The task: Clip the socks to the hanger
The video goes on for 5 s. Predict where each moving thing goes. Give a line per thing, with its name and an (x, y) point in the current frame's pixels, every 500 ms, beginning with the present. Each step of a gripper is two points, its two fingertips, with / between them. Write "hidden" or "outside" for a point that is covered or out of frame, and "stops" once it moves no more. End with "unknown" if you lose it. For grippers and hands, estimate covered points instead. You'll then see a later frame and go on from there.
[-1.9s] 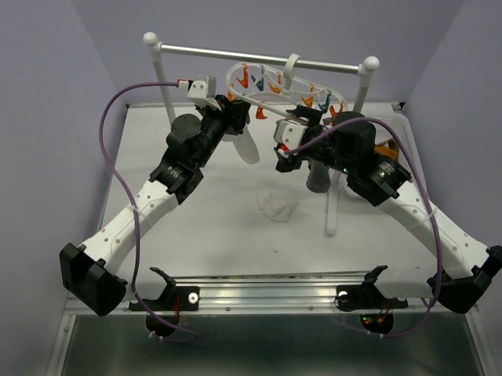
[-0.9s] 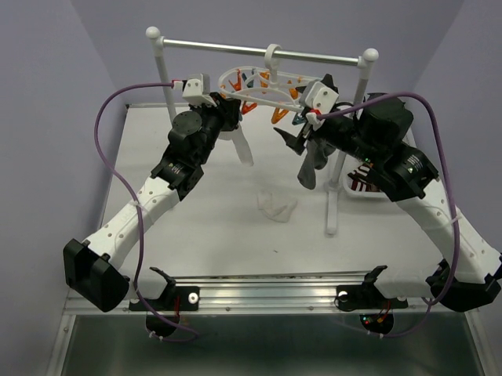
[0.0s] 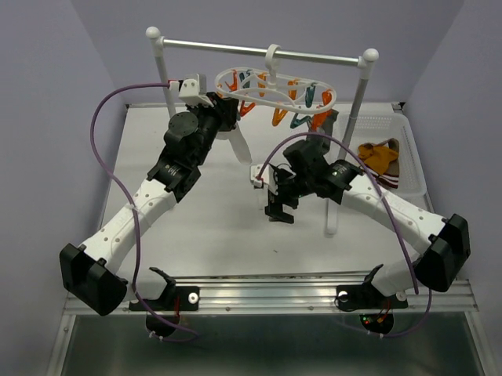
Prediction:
white sock: (276, 206) (276, 206) (276, 206) (277, 206) (278, 206) (278, 202) (258, 198) (236, 197) (255, 237) (263, 241) (263, 241)
robot's right gripper: (268, 220)/(267, 192) (256, 223)/(262, 201) (257, 217)/(266, 200) (262, 215)/(271, 199) (273, 206)/(275, 203) (268, 199)/(268, 199) (264, 204)/(264, 204) (223, 175)/(223, 175) (271, 215)/(274, 213) (271, 220)/(287, 207) (248, 250)/(257, 227)

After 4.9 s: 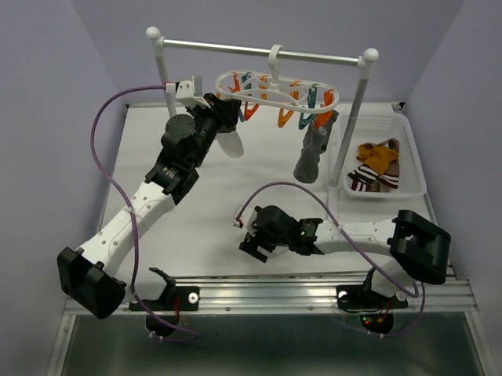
white sock: (263, 241) (263, 241) (263, 241) (261, 221) (261, 193) (256, 167) (253, 159) (253, 155) (252, 152) stops
robot's right gripper: (250, 250)/(259, 227) (246, 250)/(254, 228) (246, 244)/(248, 239) (249, 223)/(249, 223) (252, 176)/(252, 176) (253, 150)/(253, 150) (247, 141)/(247, 141) (247, 138)/(247, 138) (247, 131)/(247, 131) (246, 129)/(246, 129) (251, 130)/(251, 130)

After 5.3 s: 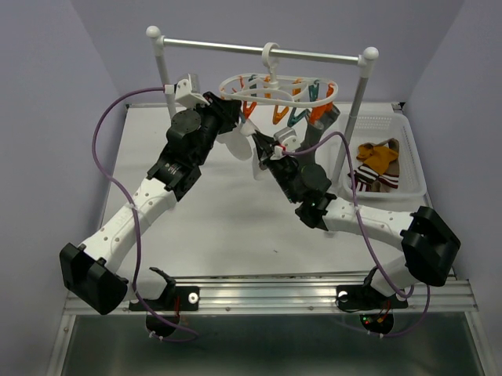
white sock: (255, 149) (251, 148) (252, 148) (252, 145) (250, 145) (246, 147) stops
robot's right gripper: (253, 130)/(253, 130) (248, 130)/(248, 130) (251, 131)/(251, 131) (254, 127)/(254, 127) (247, 120)/(247, 120) (241, 123)/(241, 123) (241, 126)/(241, 126) (241, 125)/(241, 125) (235, 126)/(235, 126) stops

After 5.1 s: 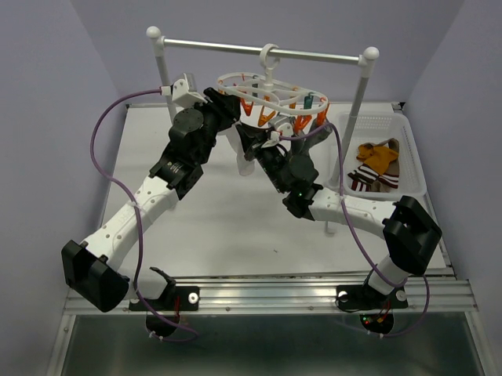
white oval clip hanger: (273, 96) (268, 86) (271, 87) (273, 88) stops
white sock: (245, 147) (243, 142) (239, 135) (235, 129) (239, 128) (240, 125) (242, 126) (241, 128) stops
white sock: (230, 133) (223, 125) (220, 119) (218, 113) (221, 112) (221, 108) (224, 109) (222, 110) stops
orange sock with striped cuff: (372, 164) (372, 164) (372, 164) (372, 164) (372, 164) (372, 164) (372, 164) (370, 164) (384, 151) (388, 145) (380, 159)
robot's left gripper: (225, 100)/(237, 95) (221, 104)/(241, 96) (215, 109)/(241, 103) (201, 129)/(227, 130) (199, 145)/(225, 144) (190, 156)/(215, 149) (182, 154)/(207, 146) (172, 157)/(197, 147) (170, 157)/(194, 145) (175, 158)/(198, 145) (176, 161)/(199, 147)
robot's right gripper: (236, 123)/(236, 123) (234, 124)/(240, 121) (233, 141)/(259, 128) (263, 179)/(288, 170) (330, 176)/(357, 183) (357, 162)/(385, 174) (368, 164)/(391, 177) (376, 154)/(390, 161) (393, 143)/(394, 143) (407, 121)/(407, 121) (387, 151)/(388, 151)

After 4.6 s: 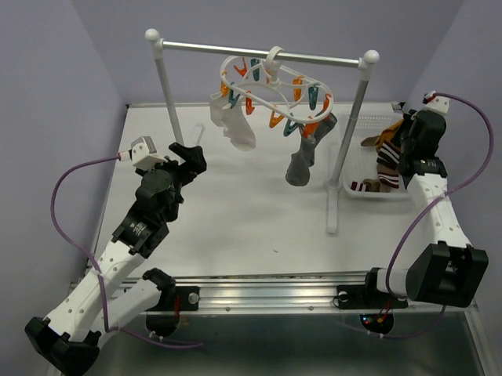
white oval clip hanger: (277, 90) (277, 90) (277, 90) (277, 90) (278, 90) (275, 91) (264, 90) (253, 85) (257, 86) stops
white sock: (241, 128) (239, 130) (239, 129) (240, 130) (241, 132) (238, 140) (219, 136) (217, 128) (223, 136) hidden (224, 144)
white sock: (220, 110) (220, 113) (220, 113) (220, 114) (222, 116) (223, 131) (208, 127) (197, 110) hidden (198, 119) (205, 126)
pair of grey socks: (308, 149) (308, 150) (310, 148) (312, 143) (311, 137) (314, 123) (302, 123) (293, 128) (305, 130) (299, 129) (301, 126)
orange sock with striped cuff: (389, 143) (377, 163) (355, 162) (290, 210) (267, 222) stops
robot's left gripper: (176, 160)/(199, 147) (175, 161)/(198, 147) (176, 161)/(199, 147) (178, 161)/(202, 149) (170, 166)/(192, 152) (158, 168)/(180, 154) (172, 164)/(196, 152) (190, 144)/(216, 137) (232, 130)/(256, 139) (247, 121)/(270, 134) (245, 118)/(269, 130)
robot's right gripper: (402, 128)/(404, 129) (386, 151)/(386, 151) (359, 150)/(359, 150) (288, 211)/(289, 210) (266, 189)/(289, 182) (250, 166)/(272, 160) (252, 164)/(276, 159) (275, 183)/(300, 176) (285, 192)/(311, 185) stops

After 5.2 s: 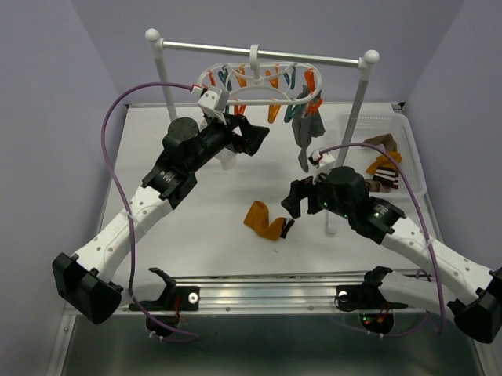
white sock: (226, 144) (224, 142) (222, 140) (218, 139) (221, 140) (219, 138) stops
pair of grey socks: (307, 126) (305, 127) (302, 127) (296, 126) (301, 127) (297, 127) (297, 130) (297, 132) (298, 133) stops
orange sock with striped cuff: (267, 222) (267, 222) (267, 222) (267, 222) (267, 220) (266, 218) (257, 221) (247, 223) (246, 223) (243, 221) (240, 222)
robot's left gripper: (244, 118)/(268, 128) (243, 122)/(267, 130) (226, 201)/(247, 202) (229, 219)/(242, 216) (252, 216)/(256, 216) (246, 201)/(246, 201) (213, 179)/(213, 179) (204, 205)/(230, 199) (217, 221)/(241, 213) (207, 214)/(229, 203) (216, 200)/(241, 195)
robot's right gripper: (282, 201)/(304, 191) (276, 192)/(297, 179) (285, 230)/(307, 221) (291, 225)/(309, 219) (283, 223)/(297, 217) (287, 216)/(287, 216) (267, 206)/(267, 206) (281, 233)/(304, 230) (269, 221)/(291, 215) (268, 233)/(288, 226) (274, 215)/(295, 206)

